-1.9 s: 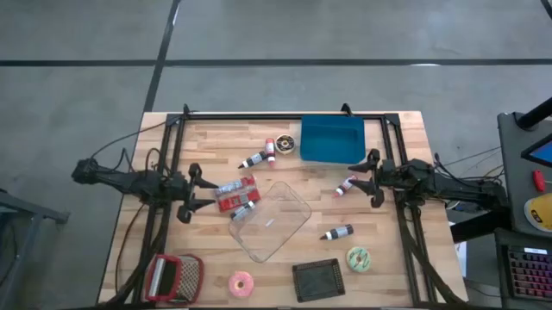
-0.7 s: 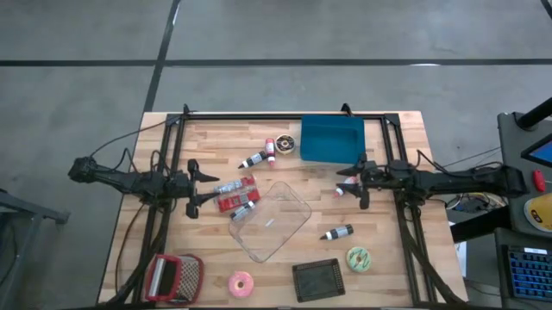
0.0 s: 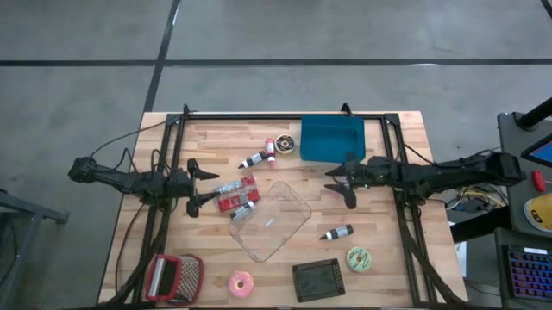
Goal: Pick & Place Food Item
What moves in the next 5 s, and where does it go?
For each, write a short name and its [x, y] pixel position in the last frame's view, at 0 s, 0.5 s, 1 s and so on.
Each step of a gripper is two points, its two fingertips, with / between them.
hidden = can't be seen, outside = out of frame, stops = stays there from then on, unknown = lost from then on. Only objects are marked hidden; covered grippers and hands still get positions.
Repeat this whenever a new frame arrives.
robot's right gripper: [323, 186]/[324, 176] [316, 199]/[318, 185] [320, 206]/[321, 191] [337, 205]/[338, 189] [343, 212]/[343, 197] [344, 231]/[343, 215] [342, 239]/[340, 223] [343, 245]/[340, 228] [342, 241]/[340, 226] [341, 237]/[340, 230] [339, 235]/[339, 231]

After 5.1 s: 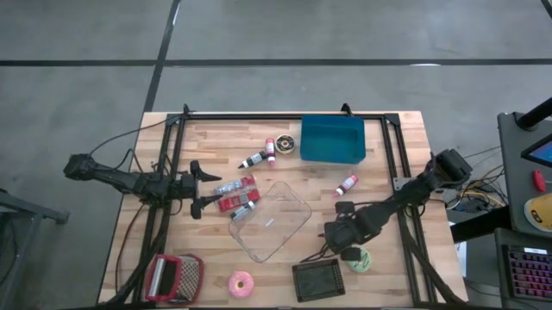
black bottle with white label: [335, 231] [333, 231] [332, 232] [331, 232] [326, 233] [319, 235] [313, 237] [303, 240] [294, 238] [286, 221] [280, 208]
robot's right gripper: [338, 235]/[338, 231] [337, 235]/[337, 230] [336, 236]/[335, 231] [335, 236]/[335, 232] [334, 237]/[333, 232] [328, 238]/[328, 233] [317, 239]/[316, 235] [302, 241]/[302, 237] [293, 239]/[292, 235] [283, 218]/[283, 213] [282, 209]/[282, 205]

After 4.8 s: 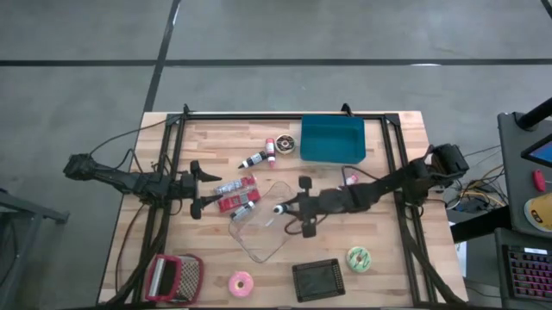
black bottle with white label: [281, 208] [279, 208] [277, 212] [275, 216] [273, 220] [274, 221] [275, 221] [275, 221] [275, 221] [278, 225] [280, 226]
robot's left gripper: [222, 179]/[223, 196] [222, 179]/[223, 196] [222, 180]/[223, 196] [223, 180]/[224, 197] [223, 180]/[224, 197] [223, 180]/[224, 197] [224, 183]/[225, 199] [231, 187]/[233, 203] [241, 193]/[243, 210] [243, 205]/[245, 220] [242, 207]/[245, 222]
robot's right gripper: [282, 210]/[281, 205] [282, 211]/[282, 207] [278, 214]/[276, 210] [278, 220]/[276, 216] [281, 221]/[278, 214] [275, 221]/[271, 210] [270, 228]/[264, 215] [293, 220]/[291, 207] [304, 225]/[303, 212] [306, 229]/[304, 215] [306, 229]/[304, 216]

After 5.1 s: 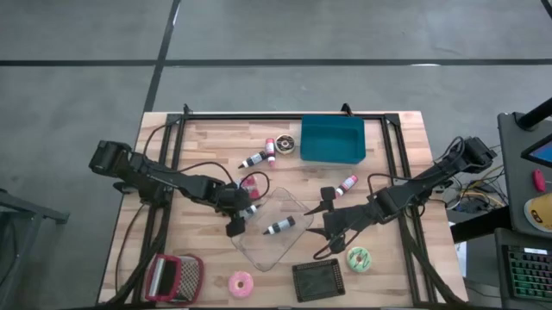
black bottle with white label: [280, 226] [283, 228] [283, 230] [283, 231] [281, 232] [279, 234] [280, 235] stops
black bottle with white label: [246, 213] [248, 214] [250, 215] [251, 217] [250, 220] [248, 223] [248, 226] [247, 223] [246, 217] [245, 210] [247, 203]
clear plastic container: [273, 228] [275, 231] [275, 232] [274, 233] [272, 234] [271, 236] [273, 238] stops
robot's left gripper: [243, 208]/[246, 223] [244, 210]/[247, 225] [246, 214]/[246, 219] [247, 215]/[247, 215] [245, 212]/[246, 221] [245, 217]/[244, 230] [245, 222]/[244, 234] [244, 227]/[244, 231] [242, 220]/[242, 224] [243, 209]/[243, 212] [241, 200]/[241, 204]

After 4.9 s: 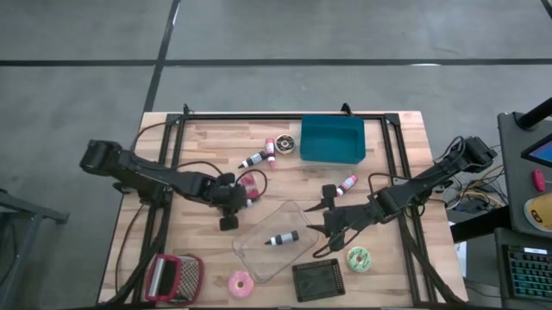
black bottle with white label: [245, 203] [253, 200] [260, 203] [262, 214] [270, 225] [276, 235] [272, 244] [268, 247] [267, 247] [268, 245] [272, 247]
robot's left gripper: [240, 202]/[241, 206] [249, 198]/[249, 202] [258, 203]/[258, 207] [261, 215]/[261, 219] [266, 225]/[265, 229] [273, 233]/[273, 237] [269, 244]/[268, 248] [265, 246]/[264, 250] [263, 247]/[262, 251] [265, 243]/[264, 246] [265, 242]/[262, 250]

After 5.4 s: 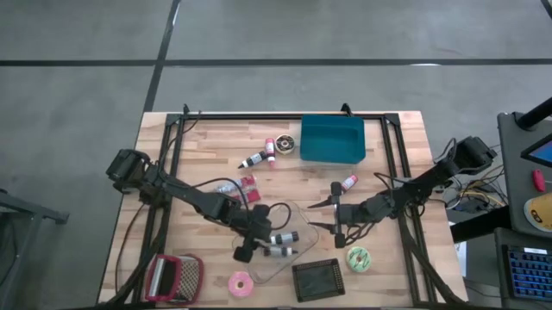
robot's left gripper: [269, 238]/[266, 247] [278, 230]/[275, 240] [285, 213]/[284, 223] [253, 181]/[254, 191] [237, 172]/[240, 181] [242, 166]/[246, 174] [253, 159]/[257, 167] [252, 149]/[257, 159] [254, 149]/[260, 162] [255, 142]/[261, 155] [255, 147]/[262, 161]

